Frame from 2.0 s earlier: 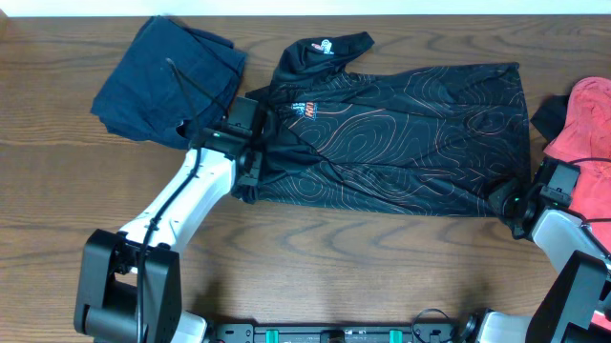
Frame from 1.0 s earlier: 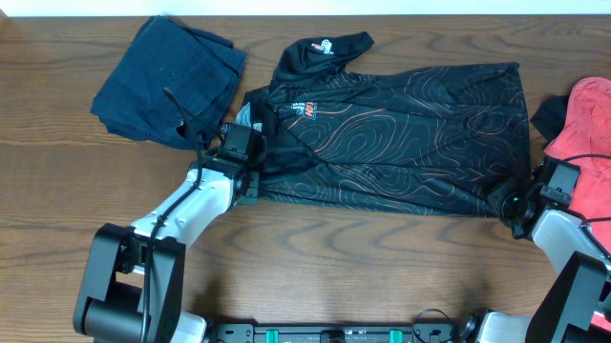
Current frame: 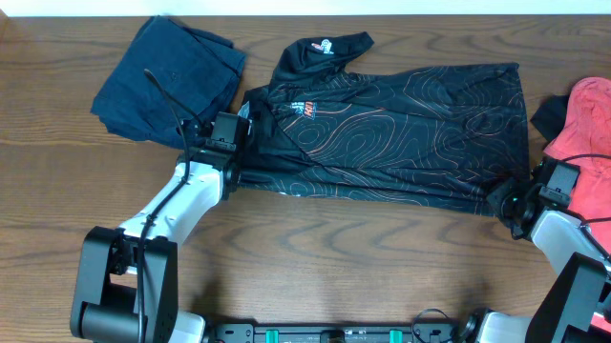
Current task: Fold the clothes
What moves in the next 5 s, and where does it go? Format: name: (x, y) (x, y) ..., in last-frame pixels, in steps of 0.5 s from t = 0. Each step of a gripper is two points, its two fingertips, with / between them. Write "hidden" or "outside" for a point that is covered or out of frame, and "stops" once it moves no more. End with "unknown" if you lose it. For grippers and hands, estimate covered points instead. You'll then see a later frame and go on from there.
robot's left gripper: (190, 171)/(218, 174) (222, 187)/(242, 189) (223, 183)/(224, 183) (193, 134)/(209, 135) (222, 176)/(240, 177) (239, 183)/(240, 183) (196, 166)/(215, 165) (228, 188)/(245, 189) (245, 188)/(251, 190) (225, 162)/(226, 162) (200, 163)/(223, 166)

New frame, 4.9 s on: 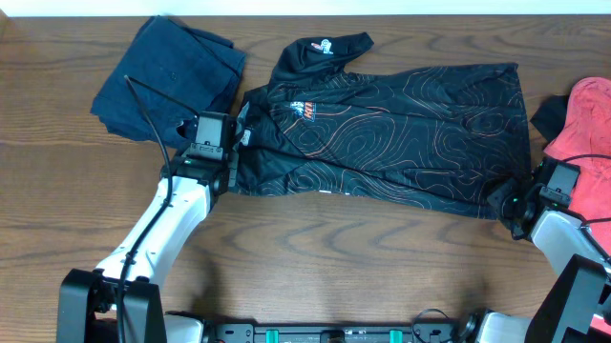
dark patterned jersey: (390, 136) (390, 136) (390, 135) (389, 135) (389, 136) (390, 136) (391, 143) (388, 156) (383, 167) stops
robot's left gripper: (197, 159)/(220, 162) (230, 157)/(246, 159) (219, 149)/(220, 149) (214, 156)/(226, 158) (223, 174)/(243, 177) (231, 182)/(241, 184) (228, 189)/(229, 189) (212, 190)/(213, 190) (194, 190)/(223, 193) stops
robot's right gripper: (491, 197)/(499, 206) (490, 195)/(499, 207) (490, 195)/(499, 207) (483, 184)/(495, 194) (505, 193)/(516, 208) (526, 200)/(534, 216) (525, 223)/(525, 223) (541, 247)/(543, 252) (525, 215)/(534, 233) (501, 211)/(513, 229) (507, 220)/(507, 220)

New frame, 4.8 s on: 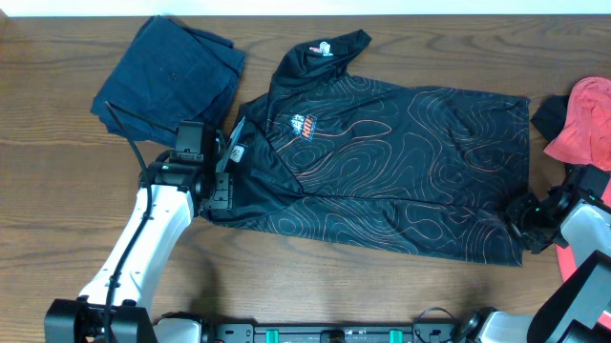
robot's left gripper: (193, 190)/(224, 192) (193, 188)/(224, 190) (193, 187)/(224, 189) (193, 187)/(224, 189) (203, 180)/(236, 183) (240, 118)/(272, 126) (235, 181)/(265, 185) (204, 208)/(235, 202) (223, 222)/(224, 222) (224, 223)/(225, 223) (223, 240)/(224, 240)
robot's right gripper: (501, 217)/(509, 229) (509, 218)/(509, 218) (515, 193)/(515, 193) (520, 203)/(520, 203) (521, 164)/(528, 180) (490, 120)/(500, 131) (477, 182)/(496, 198) (485, 206)/(508, 227) (483, 214)/(505, 234) (488, 242)/(509, 266) (515, 247)/(515, 247)

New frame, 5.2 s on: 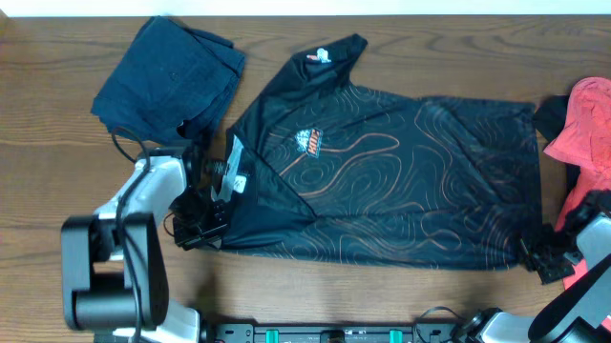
dark patterned jersey: (386, 176) (385, 190) (384, 192) stops
robot's left gripper: (221, 246)/(222, 246) (214, 256)/(222, 253) (204, 240)/(226, 232) (248, 108)/(270, 112) (307, 75)/(331, 88) (322, 64)/(344, 78) (333, 60)/(354, 74) (343, 73)/(343, 74) (334, 51)/(335, 51) (297, 73)/(298, 73) (274, 79)/(275, 80)
robot's right gripper: (522, 263)/(522, 263) (529, 273)/(535, 286) (545, 211)/(553, 230) (512, 157)/(524, 174) (506, 165)/(518, 183) (504, 179)/(517, 197) (505, 184)/(518, 201) (501, 194)/(515, 210) (508, 184)/(522, 199) (529, 155)/(545, 172) (527, 131)/(543, 146)

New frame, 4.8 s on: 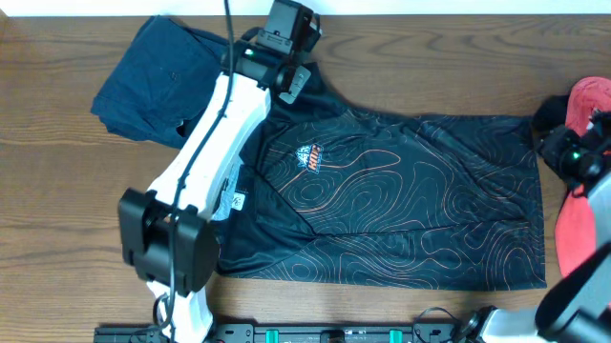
dark patterned jersey: (383, 194) (383, 196) (383, 196) (383, 195) (385, 198) (377, 212) (377, 218) stops
robot's left gripper: (278, 73)/(279, 74) (273, 82)/(274, 83) (273, 82)/(274, 82) (273, 84)/(273, 84) (265, 102)/(266, 102) (254, 141)/(255, 142) (257, 172)/(258, 173) (255, 185)/(256, 186) (255, 186)/(256, 186) (249, 183)/(262, 189) (253, 161)/(279, 172)
robot's right gripper: (536, 135)/(551, 151) (525, 110)/(541, 124) (502, 112)/(514, 121) (521, 124)/(521, 124) (564, 126)/(564, 126) (542, 163)/(542, 163) (550, 183)/(550, 183) (544, 198)/(545, 199) (556, 221)/(556, 222) (549, 210)/(562, 225) (533, 195)/(551, 216)

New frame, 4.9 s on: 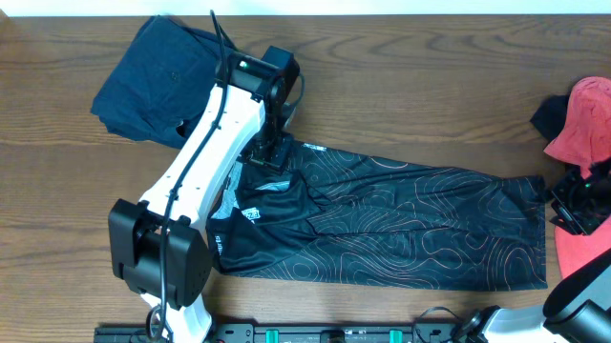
dark patterned jersey: (376, 219) (376, 219) (376, 219) (376, 219) (379, 208) (380, 198) (374, 195) stops
robot's left gripper: (250, 162)/(277, 173) (252, 180)/(278, 191) (276, 161)/(277, 161) (275, 187)/(277, 188) (283, 175)/(287, 177) (257, 142)/(264, 143) (232, 136)/(255, 139) (223, 182)/(249, 183) (228, 216)/(252, 215) (243, 219)/(244, 219) (239, 198)/(240, 198)
robot's right gripper: (535, 199)/(551, 218) (545, 193)/(568, 215) (518, 192)/(525, 199) (524, 212)/(528, 217) (517, 199)/(520, 202) (513, 173)/(517, 179) (514, 154)/(523, 171) (508, 174)/(520, 193) stops

